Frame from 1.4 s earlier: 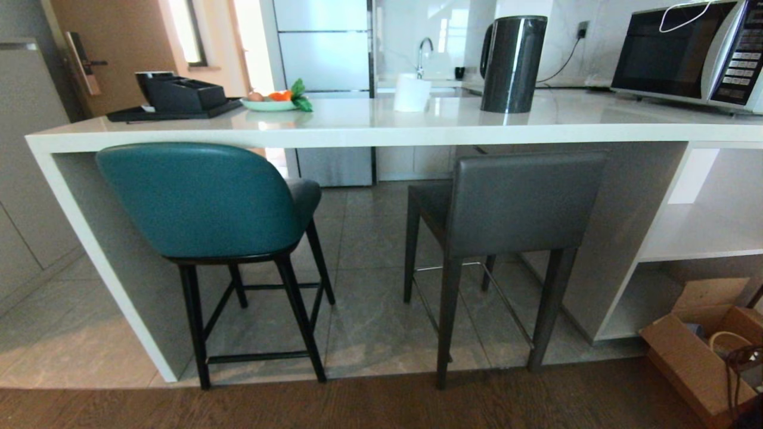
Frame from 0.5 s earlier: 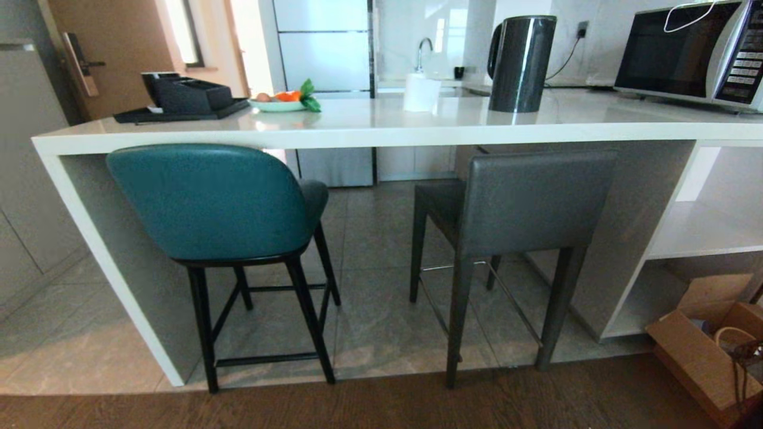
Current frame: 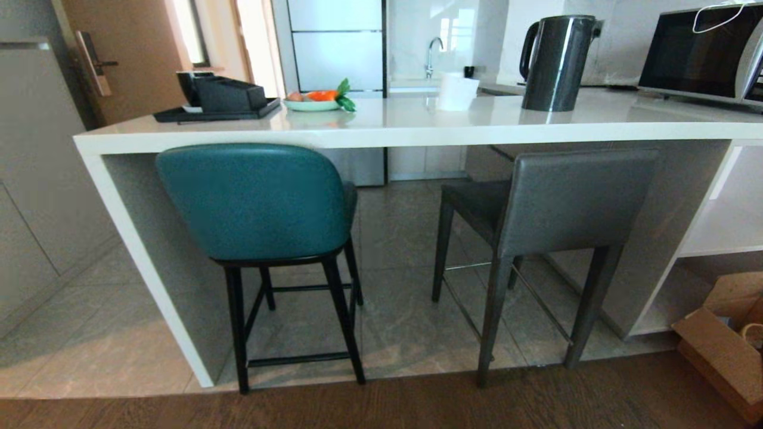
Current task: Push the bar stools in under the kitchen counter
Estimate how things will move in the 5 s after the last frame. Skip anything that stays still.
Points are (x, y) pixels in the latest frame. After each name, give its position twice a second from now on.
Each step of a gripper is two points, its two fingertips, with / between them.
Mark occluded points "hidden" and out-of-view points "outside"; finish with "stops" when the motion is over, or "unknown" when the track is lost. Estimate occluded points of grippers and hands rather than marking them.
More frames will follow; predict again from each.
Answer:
teal bar stool: (268, 245) (306, 245) (344, 245) (370, 248) (370, 255) (371, 263) (371, 280) (370, 309) (370, 319) stops
robot's left gripper: outside outside outside outside outside outside outside outside outside outside (42, 318)/(45, 319)

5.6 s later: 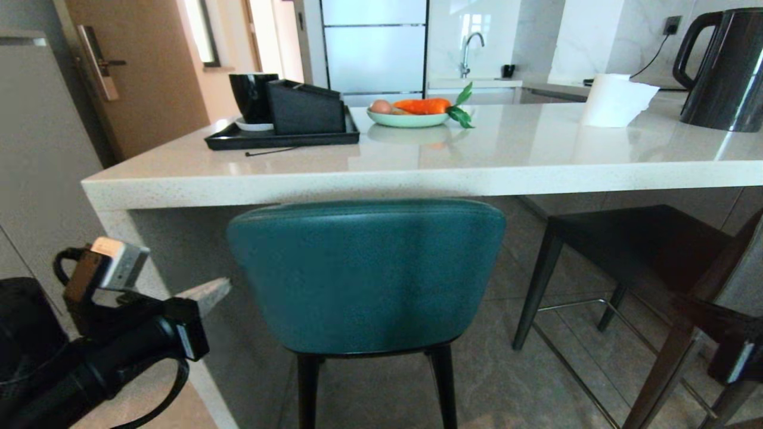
teal bar stool: (370, 319) (370, 319) (370, 319) (370, 319) (370, 319) (370, 319) (370, 319) (371, 318) (373, 303) (372, 289) (372, 282)
robot's left gripper: (226, 275)/(227, 275) (247, 292)/(249, 293) (256, 271)/(257, 271) (256, 265)/(257, 266) (256, 266)/(257, 266) (253, 264)/(255, 264) (260, 264)/(261, 264) (265, 268)/(266, 269) (272, 274)/(274, 275) (267, 273)/(268, 273) (271, 253)/(272, 253)
robot's right gripper: (677, 291)/(679, 290) (601, 266)/(603, 266) (561, 243)/(563, 243) (534, 243)/(536, 243) (508, 242)/(510, 242) (528, 239)/(530, 239) (499, 236)/(500, 236) (490, 240)/(491, 240) (490, 240)/(492, 240) (503, 237)/(505, 237) (511, 219)/(513, 219)

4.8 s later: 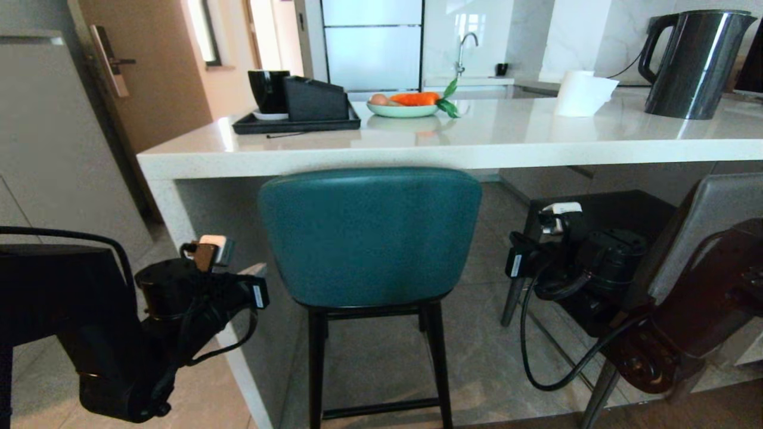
teal bar stool: (372, 282) (372, 282) (373, 282) (380, 283) (385, 287) (381, 294) (375, 306) (379, 313) stops
robot's left gripper: (266, 261)/(267, 261) (274, 247)/(275, 247) (271, 229)/(272, 229) (290, 227)/(291, 227) (297, 236)/(298, 236) (293, 248)/(294, 248) (280, 267)/(281, 268) (281, 280)/(283, 281) (279, 280)/(281, 280) (257, 283)/(259, 283) (250, 287)/(252, 287)
robot's right gripper: (514, 228)/(515, 228) (506, 208)/(508, 208) (494, 209)/(495, 209) (479, 216)/(480, 216) (473, 219)/(474, 219) (469, 226)/(471, 225) (471, 240)/(472, 239) (480, 249)/(482, 248) (485, 249)/(487, 249) (551, 220)/(553, 220) (517, 196)/(519, 196)

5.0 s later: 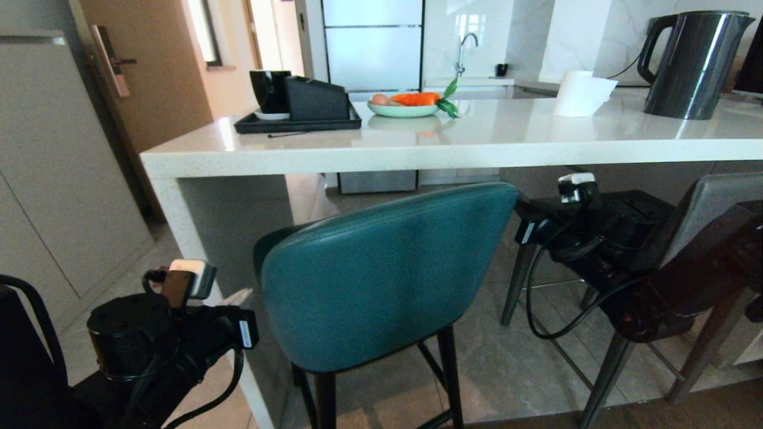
teal bar stool: (379, 317) (377, 317) (371, 322) (368, 324) (369, 320) (369, 319) (368, 319) (366, 321) (359, 326) (351, 332) (353, 331)
robot's left gripper: (250, 287)/(252, 287) (245, 288)/(247, 288) (242, 289)/(244, 289) (244, 287)/(246, 287) (248, 276)/(249, 276) (237, 278)/(239, 277) (233, 284)/(234, 284) (226, 283)/(228, 283) (217, 278)/(219, 277) (226, 273)/(228, 272) (229, 273)/(230, 273)
robot's right gripper: (517, 196)/(519, 196) (482, 212)/(483, 212) (468, 222)/(469, 222) (475, 235)/(477, 235) (479, 248)/(480, 247) (519, 227)/(521, 226) (502, 212)/(503, 212) (463, 221)/(463, 221) (444, 245)/(445, 244) (452, 244)/(454, 243) (457, 248)/(459, 247)

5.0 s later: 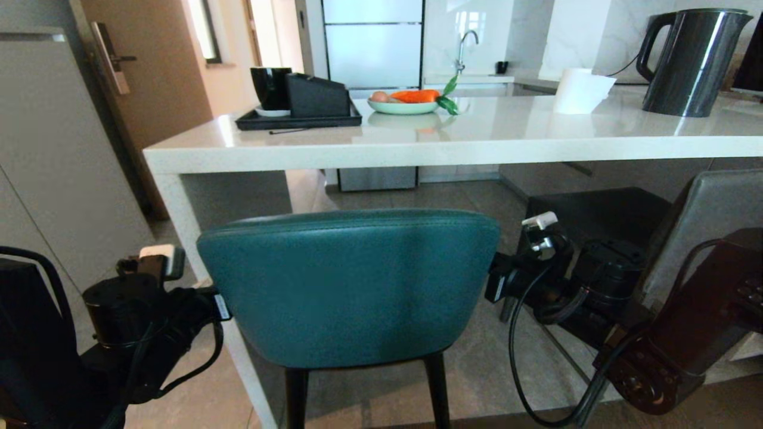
teal bar stool: (353, 331) (348, 311) (351, 299) (351, 299) (351, 299) (358, 296) (378, 301) (398, 307) (394, 312) (386, 309) (382, 289)
robot's left gripper: (229, 273)/(230, 273) (229, 273)/(231, 273) (232, 272)/(234, 272) (236, 244)/(237, 244) (251, 232)/(252, 232) (268, 228)/(269, 228) (275, 252)/(276, 252) (299, 261)/(300, 262) (300, 275)/(301, 276) (284, 279)/(286, 279) (285, 280)/(286, 280)
robot's right gripper: (457, 248)/(459, 247) (455, 251)/(457, 251) (461, 250)/(463, 249) (469, 249)/(470, 249) (476, 250)/(477, 249) (472, 254)/(473, 253) (479, 250)/(480, 249) (491, 246)/(492, 246) (492, 249)/(494, 249) (486, 254)/(487, 254) (487, 256)/(488, 256)

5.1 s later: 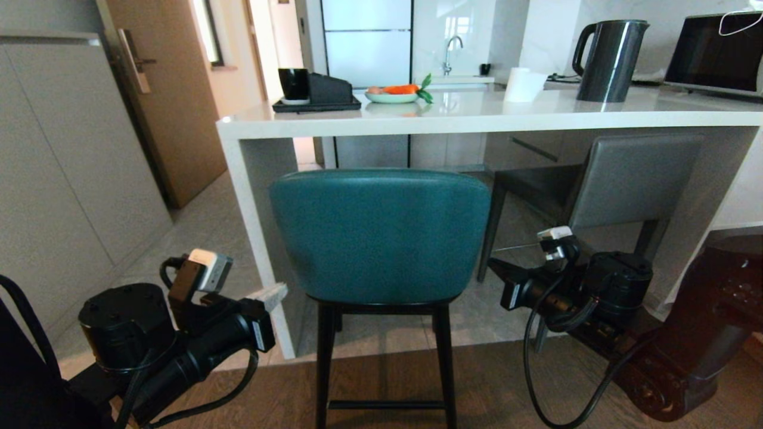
teal bar stool: (381, 281) (381, 275) (381, 275) (381, 275) (381, 275) (389, 275) (390, 282) (389, 288) (390, 292) (393, 298) (396, 304)
robot's left gripper: (285, 280)/(286, 280) (268, 260)/(269, 260) (259, 210)/(260, 211) (277, 203)/(278, 203) (297, 205)/(298, 205) (312, 214)/(314, 215) (313, 228)/(314, 229) (311, 236)/(312, 236) (310, 235)/(312, 235) (323, 241)/(324, 242) (312, 249)/(313, 249)
robot's right gripper: (488, 256)/(489, 255) (507, 243)/(508, 243) (529, 211)/(530, 211) (502, 203)/(503, 203) (475, 209)/(477, 209) (471, 211)/(472, 211) (465, 220)/(467, 220) (468, 224)/(469, 224) (474, 225)/(475, 225) (489, 225)/(491, 225) (489, 232)/(491, 232)

